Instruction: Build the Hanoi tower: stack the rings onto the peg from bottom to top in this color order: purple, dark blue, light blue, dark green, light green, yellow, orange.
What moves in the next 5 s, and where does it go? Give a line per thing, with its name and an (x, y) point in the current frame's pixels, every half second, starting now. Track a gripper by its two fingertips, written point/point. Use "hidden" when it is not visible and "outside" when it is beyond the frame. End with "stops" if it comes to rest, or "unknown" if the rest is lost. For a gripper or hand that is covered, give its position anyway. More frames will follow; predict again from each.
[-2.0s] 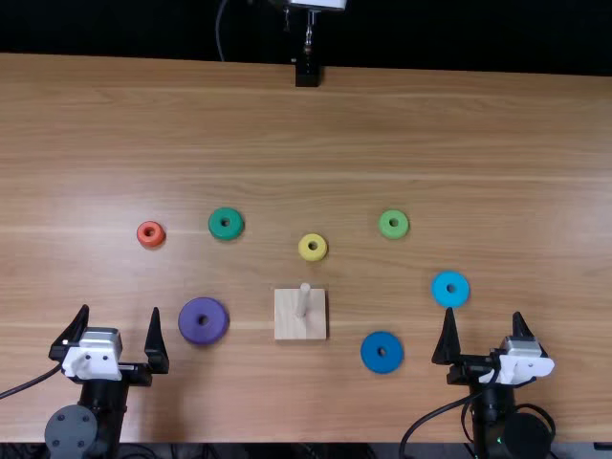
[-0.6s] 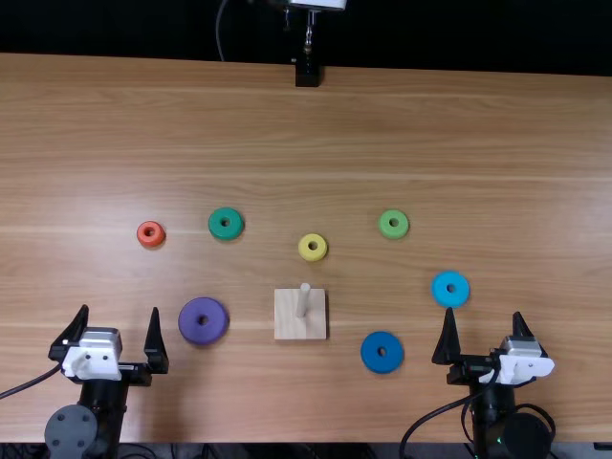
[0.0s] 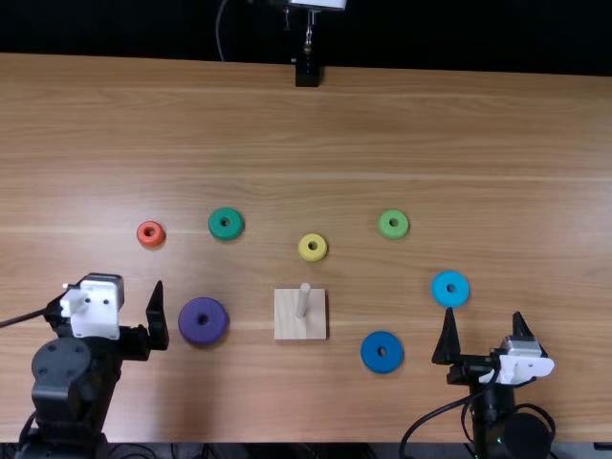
robot's left gripper: (91, 279)/(160, 283) (132, 275)/(194, 285) (164, 296)/(221, 314) (173, 306)/(225, 329) (174, 311)/(226, 335) (177, 314)/(227, 338) (191, 301)/(228, 319) (189, 302)/(229, 322) (182, 309)/(229, 332) (179, 311)/(229, 335) (179, 314)/(229, 338)

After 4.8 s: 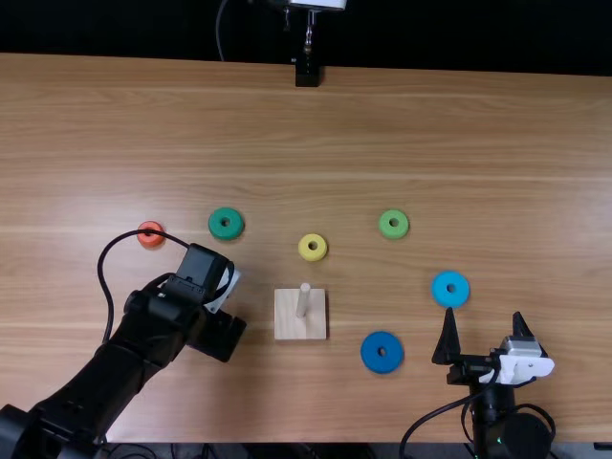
purple ring: hidden hidden hidden (204, 305) (209, 301) hidden hidden (295, 283) (298, 285) stops
robot's left gripper: (179, 313)/(229, 337) (179, 314)/(228, 338) (182, 315)/(224, 335) (183, 297)/(229, 321) (196, 284)/(244, 314) (240, 275)/(286, 310) (268, 264)/(313, 300) (280, 263)/(324, 298) (283, 266)/(326, 302) stops

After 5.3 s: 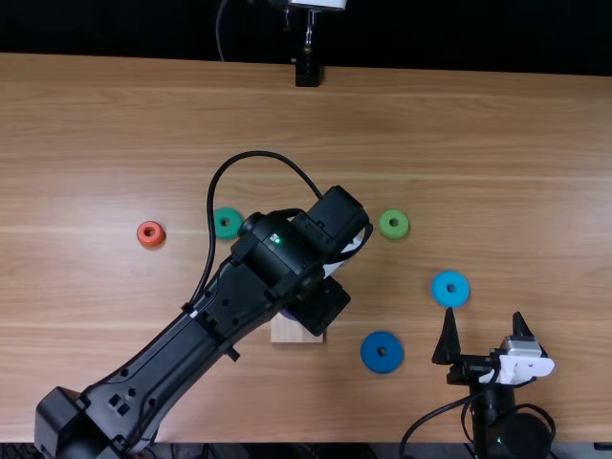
purple ring: (298, 294) (296, 316) stops
robot's left gripper: (280, 274)/(323, 311) (272, 269)/(320, 308) (248, 205)/(307, 237) (107, 193)/(182, 204) (84, 269)/(156, 272) (77, 306)/(144, 303) stops
robot's right gripper: (451, 307)/(515, 310) (451, 307)/(515, 310) (451, 307)/(515, 310) (451, 307)/(515, 310) (451, 307)/(515, 310) (451, 307)/(515, 310) (451, 307)/(515, 310) (451, 307)/(515, 310) (451, 307)/(515, 310) (451, 307)/(515, 310) (489, 299)/(565, 305)

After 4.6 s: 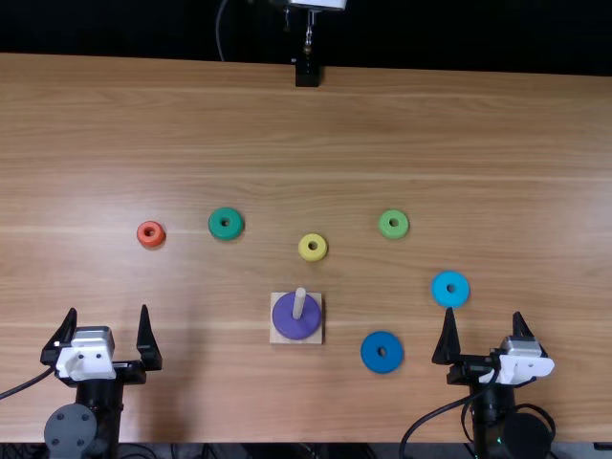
robot's right gripper: (451, 307)/(515, 310) (493, 291)/(569, 297) (436, 247)/(505, 243) (354, 295)/(410, 285) (348, 317)/(404, 312) (359, 327)/(416, 321) (358, 345)/(415, 336) (357, 350)/(413, 341) (354, 349)/(410, 346) (354, 353)/(409, 350) (360, 352)/(402, 349)

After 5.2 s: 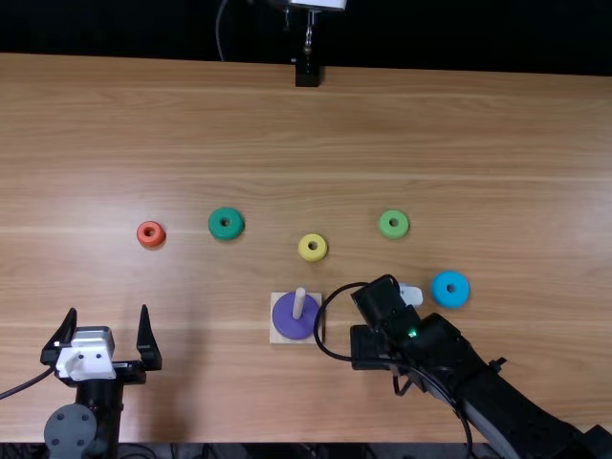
dark blue ring: hidden hidden hidden (349, 296) (340, 285) (321, 281) (306, 287) (296, 284) (295, 282) (299, 290) (298, 292)
robot's right gripper: (357, 346)/(398, 343) (348, 324)/(390, 319) (343, 316)/(385, 303) (325, 313)/(366, 286) (315, 304)/(355, 273) (297, 299)/(336, 268) (284, 306)/(322, 272) (274, 301)/(311, 269) (273, 299)/(310, 267) (279, 308)/(315, 276) (280, 304)/(322, 268)

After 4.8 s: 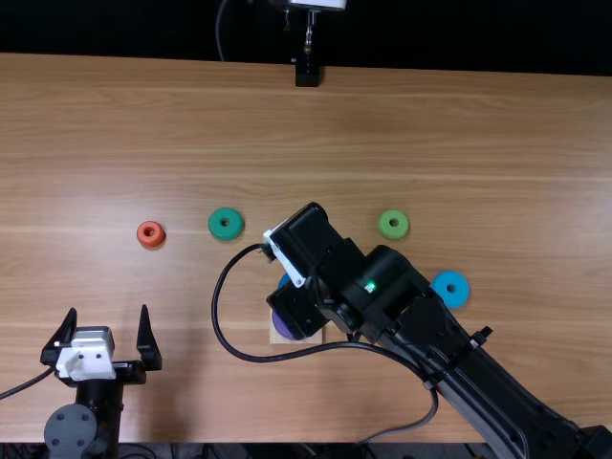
dark blue ring: (299, 291) (297, 293) (296, 299) (296, 312) stops
robot's right gripper: (279, 307)/(317, 274) (279, 304)/(326, 264) (269, 294)/(320, 252) (264, 287)/(316, 245) (342, 211)/(401, 192) (417, 237)/(475, 236) (414, 258)/(470, 257) (418, 256)/(472, 259) (415, 262)/(468, 265) (423, 263)/(476, 268) (423, 269)/(475, 274)

